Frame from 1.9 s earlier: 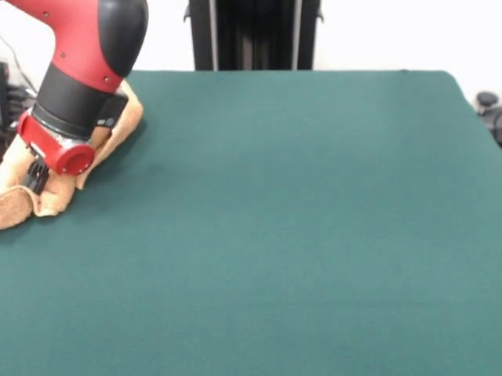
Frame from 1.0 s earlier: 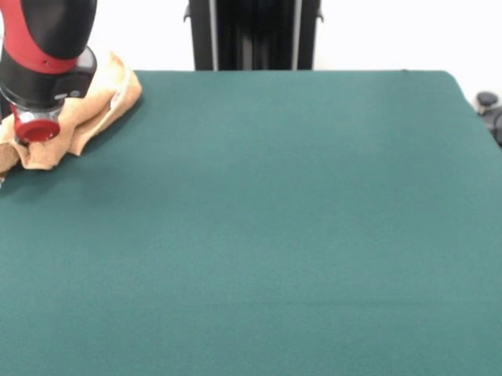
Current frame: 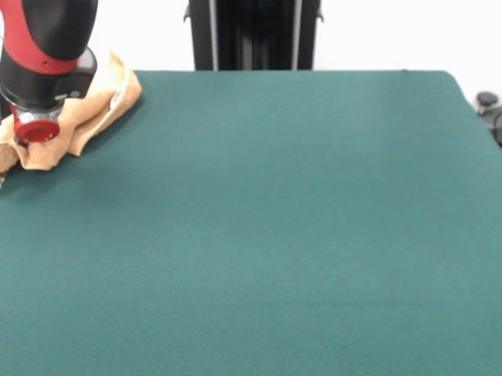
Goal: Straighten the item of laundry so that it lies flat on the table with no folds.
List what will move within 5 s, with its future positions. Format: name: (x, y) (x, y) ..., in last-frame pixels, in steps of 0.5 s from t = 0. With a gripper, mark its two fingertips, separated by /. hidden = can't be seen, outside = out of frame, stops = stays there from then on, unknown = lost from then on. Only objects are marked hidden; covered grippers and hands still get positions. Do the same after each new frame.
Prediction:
orange towel: (68, 116) (68, 119) (65, 126) stops
gripper: (21, 147)/(21, 147) (23, 149)/(23, 149) (28, 163)/(22, 140) (29, 165)/(24, 143) (36, 166)/(30, 143) (70, 183)/(64, 160) (110, 208)/(103, 185) (102, 206)/(96, 182) (101, 208)/(94, 183) (97, 208)/(90, 184) (95, 209)/(88, 184)

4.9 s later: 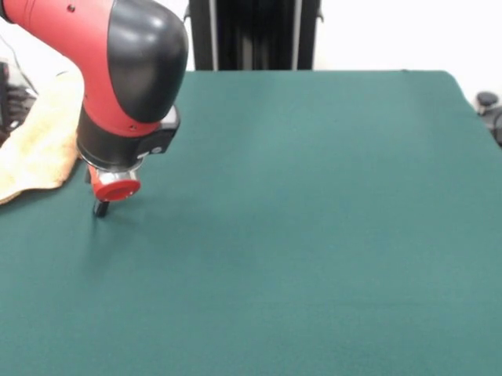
orange towel: (64, 127) (64, 127) (64, 127) (64, 127) (64, 127) (64, 127) (64, 119) (64, 111) (64, 110) (65, 113) (66, 115)
gripper: (95, 209)/(88, 184) (86, 209)/(80, 185) (76, 211)/(69, 186) (69, 212)/(62, 188) (69, 211)/(62, 188) (70, 209)/(64, 184) (70, 167)/(65, 142) (57, 152)/(51, 127) (59, 150)/(53, 125) (60, 138)/(59, 136) (63, 138)/(63, 138)

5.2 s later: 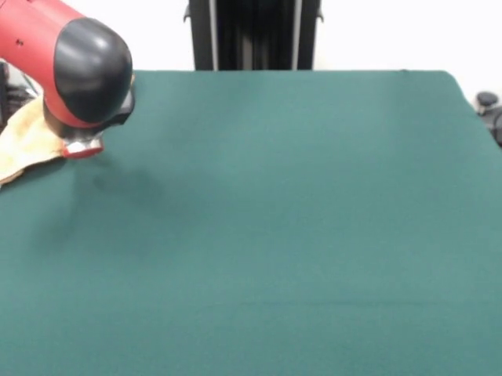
orange towel: (66, 116) (73, 125) (82, 132) (85, 135) (86, 136) stops
gripper: (67, 139)/(67, 139) (99, 147)/(99, 147) (136, 152)/(136, 152) (145, 155)/(145, 155) (153, 159)/(153, 159) (166, 170)/(166, 170) (179, 179)/(179, 179) (182, 182)/(182, 182) (184, 186)/(184, 186) (194, 199)/(194, 199) (192, 199)/(192, 199)

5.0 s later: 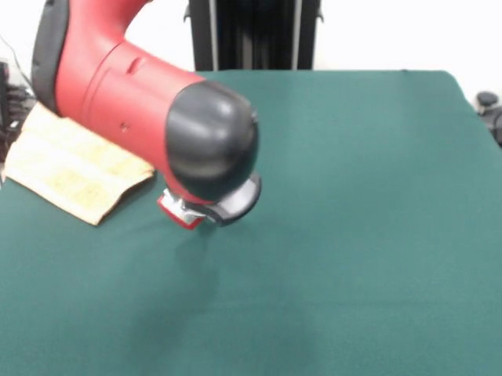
orange towel: (88, 138) (88, 138) (88, 138) (88, 138) (86, 136) (85, 132) (83, 127) stops
gripper: (192, 199)/(192, 199) (181, 196)/(181, 196) (162, 194)/(169, 186) (138, 193)/(146, 182) (113, 181)/(121, 170) (104, 170)/(104, 170) (74, 156)/(74, 156) (38, 165)/(38, 165) (23, 164)/(34, 143) (24, 165)/(36, 142) (27, 165)/(38, 142)

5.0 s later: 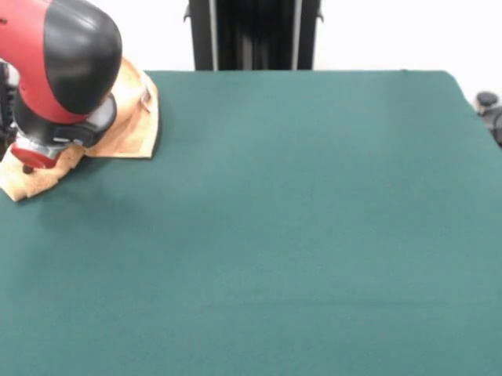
gripper: (26, 165)/(37, 142) (39, 155)/(39, 155) (39, 157)/(39, 157) (42, 161)/(42, 161) (30, 184)/(30, 184) (22, 158)/(22, 158) (13, 137)/(13, 137) (14, 136)/(14, 136) (23, 144)/(23, 144) (32, 157)/(32, 157) (36, 159)/(36, 159)

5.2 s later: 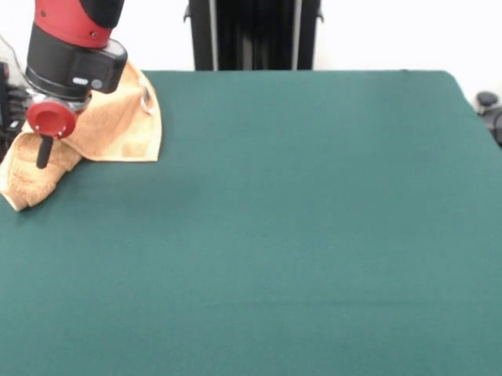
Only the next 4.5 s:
orange towel: (83, 128) (83, 128) (83, 128) (83, 127) (78, 110) (85, 128) stops
gripper: (41, 161)/(41, 161) (42, 171)/(48, 155) (42, 170)/(47, 154) (55, 155)/(61, 138) (72, 105)/(80, 85) (73, 97)/(81, 76) (76, 101)/(84, 80) (89, 115)/(92, 92) (99, 135)/(99, 114) (103, 137)/(103, 115)

